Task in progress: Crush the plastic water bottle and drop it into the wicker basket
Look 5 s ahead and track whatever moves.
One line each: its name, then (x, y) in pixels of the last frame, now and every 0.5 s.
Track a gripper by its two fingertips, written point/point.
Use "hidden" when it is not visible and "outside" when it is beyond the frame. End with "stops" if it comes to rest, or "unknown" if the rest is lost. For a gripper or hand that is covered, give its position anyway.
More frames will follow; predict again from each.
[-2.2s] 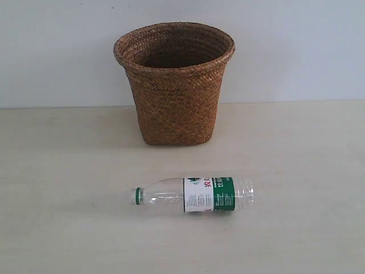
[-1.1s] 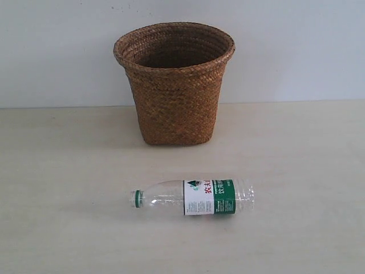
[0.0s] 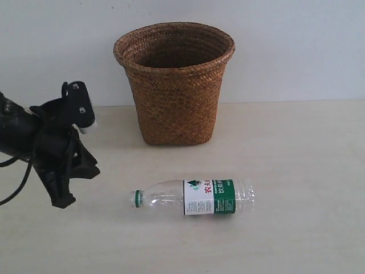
clear plastic water bottle: (194, 197) (194, 196) (194, 196) (195, 195) (192, 199) (192, 195) (190, 199) (183, 199) (174, 197) (170, 196) (169, 193)
robot's left gripper: (95, 165)/(97, 174) (131, 178)/(128, 219) (148, 183)/(148, 218) (148, 194)/(148, 218) (146, 199)/(145, 216) (142, 192)/(140, 210) (141, 195)/(137, 213) (133, 195)/(130, 213) (127, 193)/(123, 211) (124, 196)/(121, 213) (122, 193)/(119, 210)
robot's right gripper: outside outside outside outside outside outside outside outside (274, 152)/(274, 152) (214, 187)/(214, 187) (201, 187)/(202, 187)

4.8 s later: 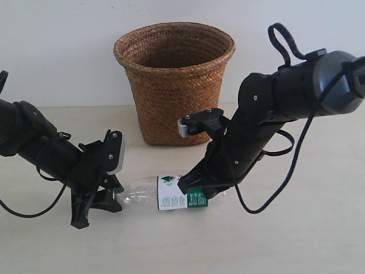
robot's right gripper: (206, 193)/(206, 193) (192, 167)/(192, 167) (193, 190)/(193, 190) (197, 237)/(197, 237) (196, 203)/(196, 203) (193, 186)/(193, 186) (187, 189)/(187, 189) (168, 179)/(168, 179) (163, 202)/(163, 202) (162, 208)/(162, 208) (167, 148)/(167, 148)

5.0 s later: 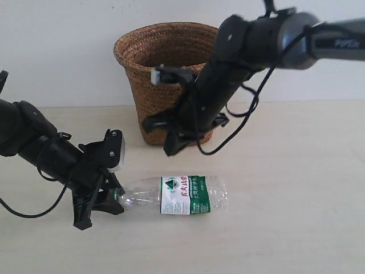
clear plastic water bottle: (171, 195) (171, 189) (169, 111) (149, 1) (177, 62) hidden hidden hidden hidden hidden hidden
robot's left gripper: (122, 195)/(120, 212) (122, 187)/(121, 204) (115, 129)/(121, 144) (118, 18)/(141, 23) (114, 23)/(150, 24) (74, 15)/(76, 15) outside outside outside outside outside
robot's right gripper: (167, 148)/(167, 148) (219, 128)/(219, 128) (318, 175)/(318, 175) (348, 187)/(348, 187) (347, 189)/(347, 189) (347, 189)/(347, 189) (347, 190)/(347, 190) stops

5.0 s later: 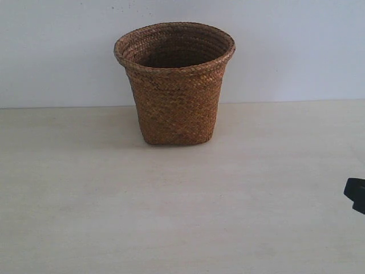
robot's right gripper: (346, 191)/(346, 191) (346, 191)/(346, 191) (346, 191)/(346, 191) (346, 191)/(346, 191) (346, 191)/(346, 191) (357, 188)/(357, 188) outside outside outside outside outside

